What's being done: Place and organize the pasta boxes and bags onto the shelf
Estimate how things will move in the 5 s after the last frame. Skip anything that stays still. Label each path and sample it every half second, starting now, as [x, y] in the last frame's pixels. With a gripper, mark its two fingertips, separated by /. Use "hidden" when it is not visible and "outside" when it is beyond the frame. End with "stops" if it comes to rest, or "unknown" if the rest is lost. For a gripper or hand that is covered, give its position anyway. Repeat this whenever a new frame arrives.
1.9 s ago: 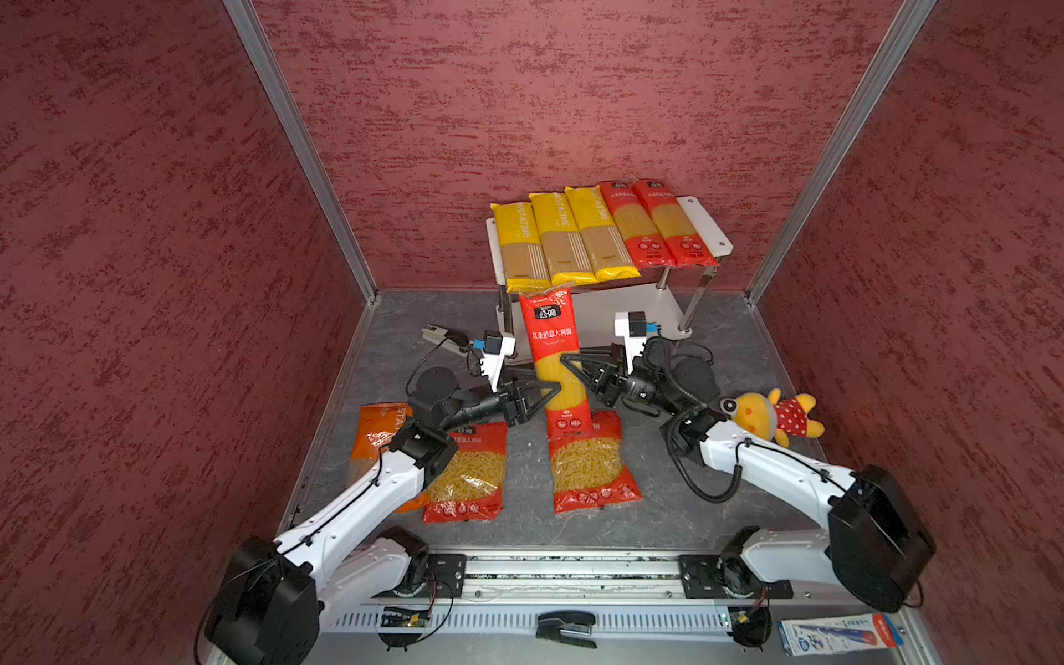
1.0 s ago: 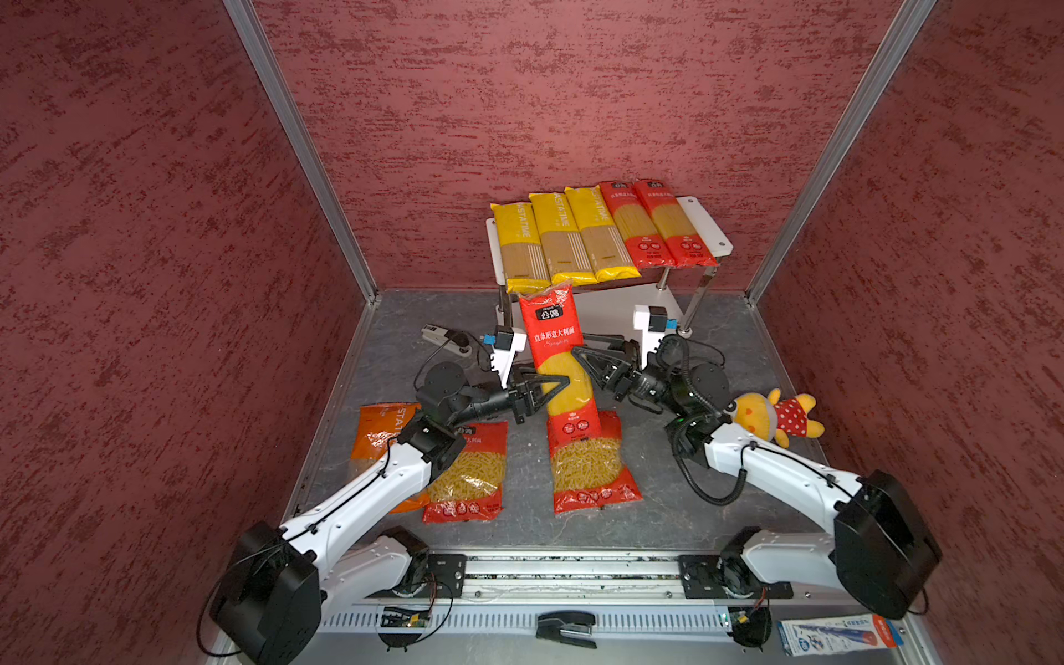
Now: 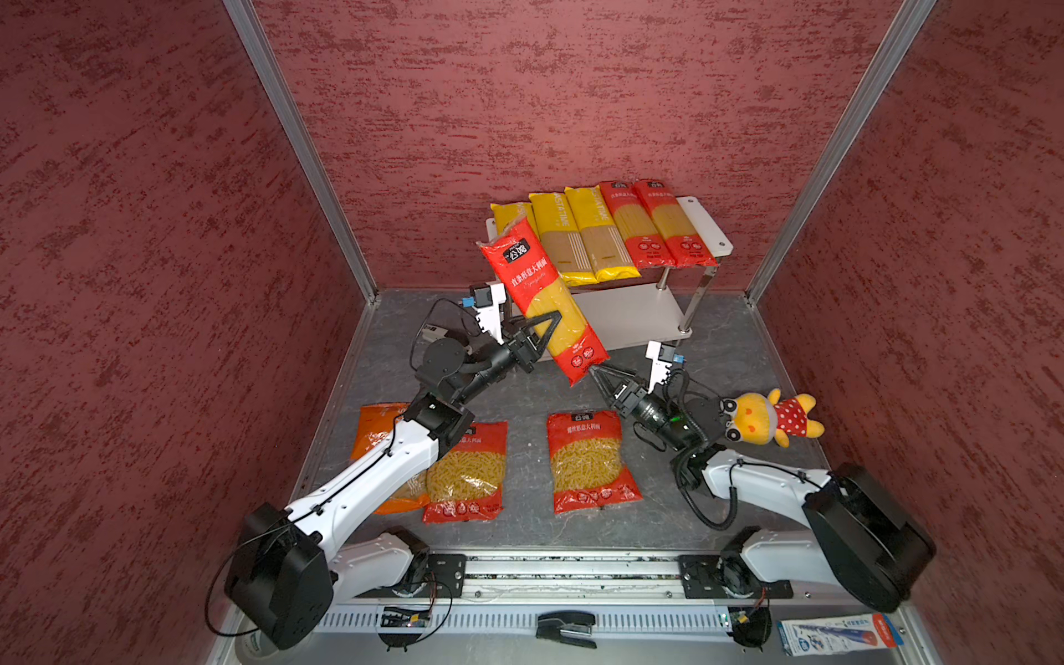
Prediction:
red spaghetti bag: [544, 301] [550, 303] [549, 303] [553, 289] [571, 260] [642, 210] [733, 188] [717, 214] [708, 220] stops
robot's left gripper: [554, 311]/[558, 313] [561, 312]/[565, 314] [560, 310]/[564, 311] [552, 301]/[562, 304] [539, 292]/[550, 298] [532, 319]/[544, 324] [523, 358]/[536, 360] stops
robot's right gripper: [592, 365]/[597, 362] [589, 347]/[587, 343] [589, 343]/[587, 341] [587, 333]/[585, 332] [603, 304]/[601, 303] [678, 241]/[678, 242] [763, 211]/[761, 216] [743, 233]/[741, 239] [730, 235]/[728, 241] [726, 241]/[724, 247] [725, 243]/[723, 248]

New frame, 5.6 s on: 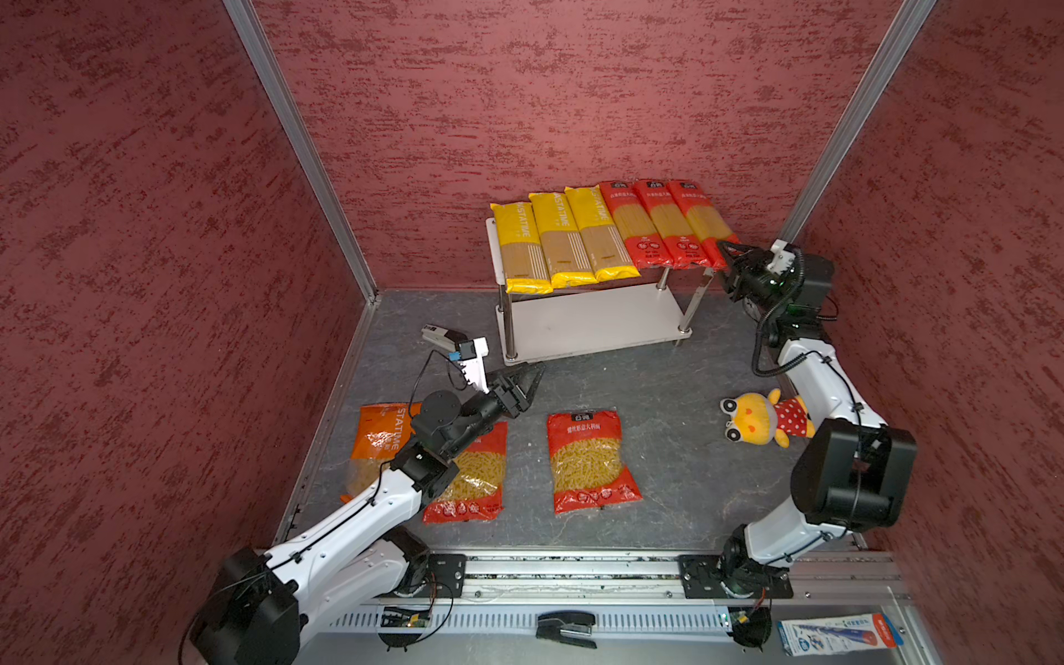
robot's right gripper: [719, 242]/[716, 255] [711, 253]/[706, 274] [723, 261]/[719, 282] [728, 251]/[723, 269] [725, 251]/[724, 256] [718, 243]/[717, 249] [712, 241]/[711, 247] [703, 240]/[702, 246] [703, 237]/[701, 248] [703, 248]/[700, 266] [709, 253]/[706, 271]

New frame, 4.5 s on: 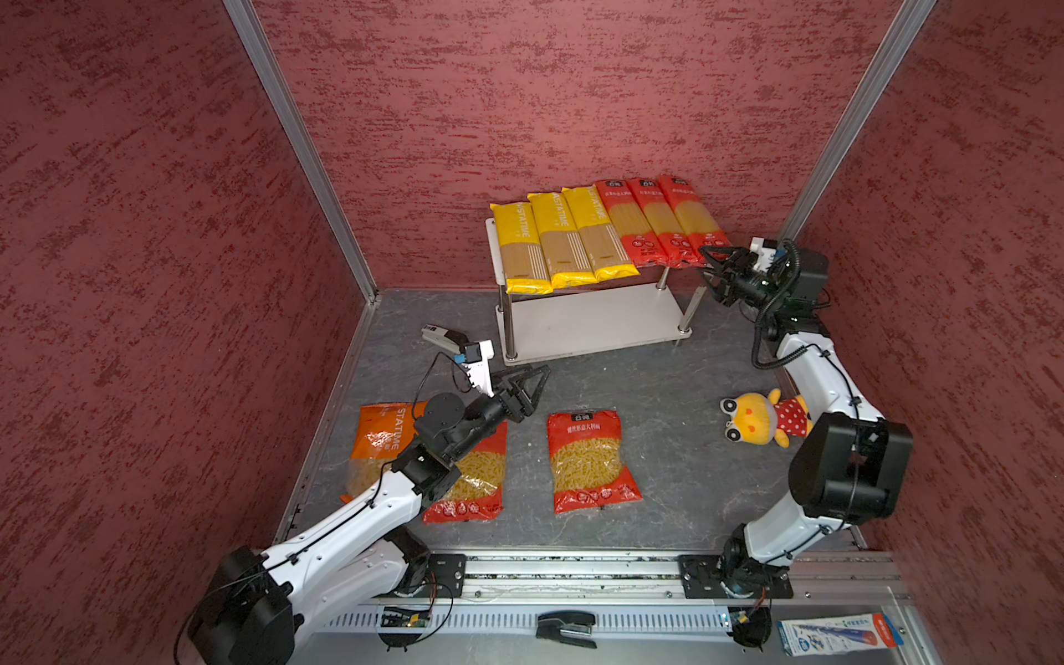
red macaroni bag: [588, 462] [588, 462] [588, 462] [588, 462] [588, 462] [588, 462] [586, 457] [587, 452] [589, 447] [590, 441] [582, 400]
robot's left gripper: [531, 366]/[548, 369] [527, 366]/[544, 368] [514, 357]/[532, 357] [503, 362]/[525, 355] [529, 434]/[556, 428] [543, 456]/[569, 446] [562, 457]/[580, 448] [553, 454]/[573, 444] [565, 463]/[583, 458] [575, 454]/[578, 454] [574, 423]/[576, 423]
robot's right gripper: [703, 248]/[700, 266] [709, 253]/[706, 271] [700, 258]/[699, 276] [635, 309]/[641, 323] [599, 416]/[615, 426] [605, 434]/[628, 443] [587, 436]/[604, 446] [599, 431]/[619, 440] [596, 448]/[615, 454] [598, 445]/[601, 445] [598, 413]/[600, 413]

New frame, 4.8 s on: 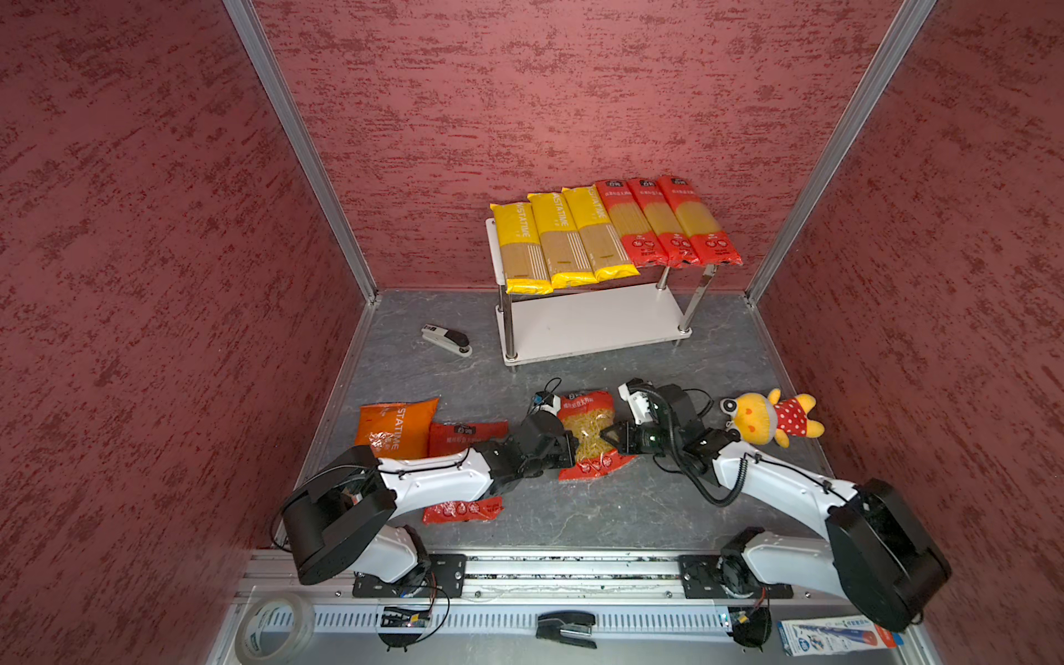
red macaroni bag: [590, 436] [570, 347] [560, 332] [560, 328] [560, 326] [556, 328] [546, 330] stops
robot's left gripper: [576, 443]/[578, 443] [566, 362]/[568, 362] [555, 341]/[557, 341] [545, 338]/[558, 338] [540, 359]/[556, 361] [479, 388]/[497, 387] [478, 395]/[495, 394] [480, 397]/[497, 395] [473, 402]/[492, 399] [463, 425]/[488, 418] [456, 424]/[481, 416]
robot's right gripper: [600, 435]/[601, 435] [592, 352]/[593, 351] [578, 331]/[580, 331] [579, 322]/[580, 322] [574, 320]/[586, 324] [575, 312]/[588, 318] [557, 316]/[564, 319] [547, 318]/[559, 322] [571, 332]/[584, 339] [535, 418]/[551, 424] [490, 450]/[509, 452]

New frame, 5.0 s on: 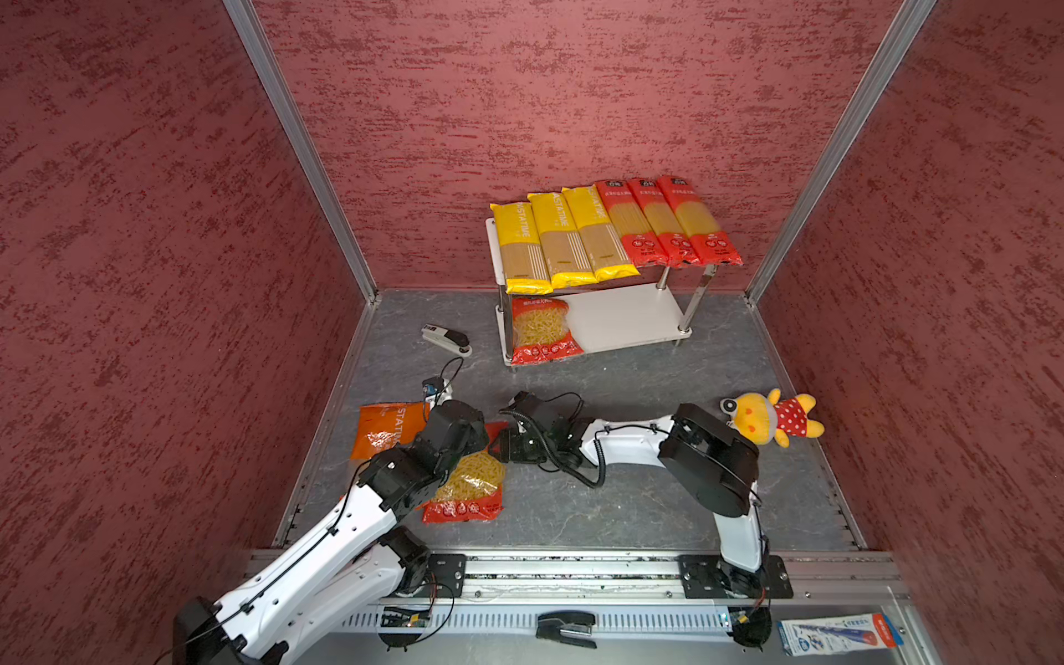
red macaroni bag: [467, 474] [467, 474] [545, 449] [556, 445] [561, 442] [563, 441] [561, 441] [568, 435] [596, 405] [616, 338] [602, 329]
robot's left gripper: [456, 424]/[481, 416] [457, 422]/[482, 415] [489, 422]/[513, 417] [509, 436]/[533, 428] [540, 440]/[560, 436] [531, 439]/[551, 431] [528, 457]/[546, 450] [547, 451]/[552, 449] [584, 413]/[587, 414] [605, 343]/[608, 343] [595, 334]/[598, 334]
robot's right gripper: [490, 450]/[509, 452] [496, 452]/[498, 452] [569, 427]/[570, 427] [589, 431]/[609, 438] [560, 434]/[576, 440] [571, 430]/[587, 438] [574, 448]/[592, 455] [575, 445]/[580, 447] [612, 412]/[615, 412] [630, 342]/[633, 342] [619, 325]/[630, 327]

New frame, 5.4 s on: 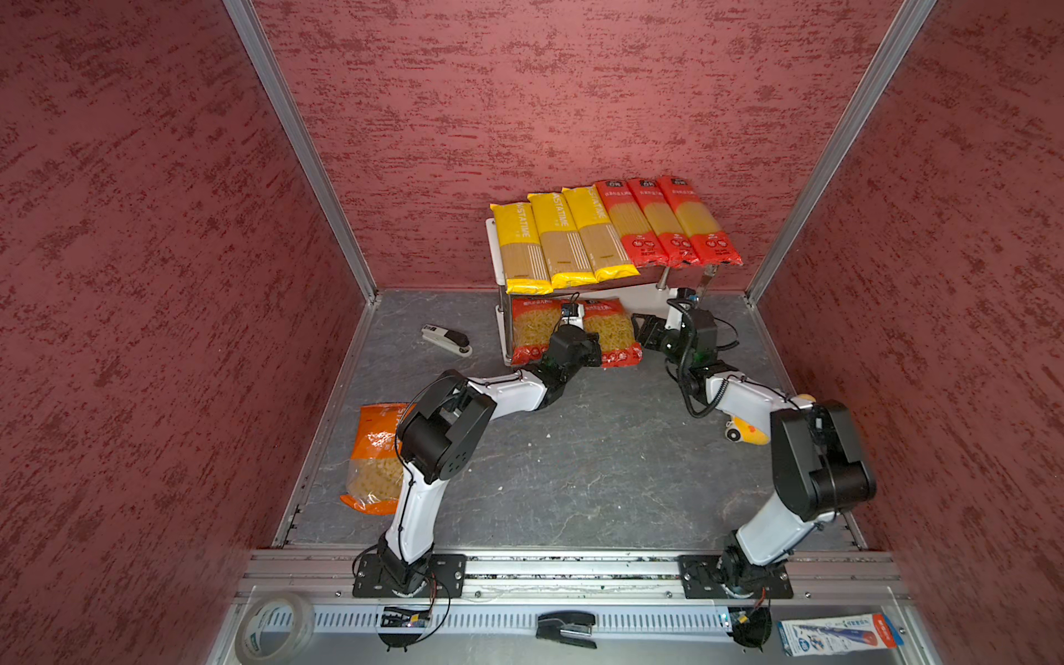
robot's left gripper: [593, 334]/[597, 334] [594, 331]/[599, 331] [584, 330]/[595, 329] [569, 352]/[580, 352] [561, 383]/[573, 383] [541, 387]/[555, 386] [538, 390]/[552, 390] [534, 391]/[549, 391] [531, 391]/[546, 390] [522, 390]/[539, 389] [474, 397]/[498, 390]
robot's right gripper: [635, 316]/[653, 321] [637, 356]/[650, 368] [620, 358]/[628, 372] [617, 336]/[624, 350] [614, 367]/[620, 385] [616, 351]/[619, 362] [616, 333]/[616, 334] [607, 332]/[607, 332] [603, 334]/[605, 339] [605, 335]/[608, 342] [602, 355]/[608, 363]

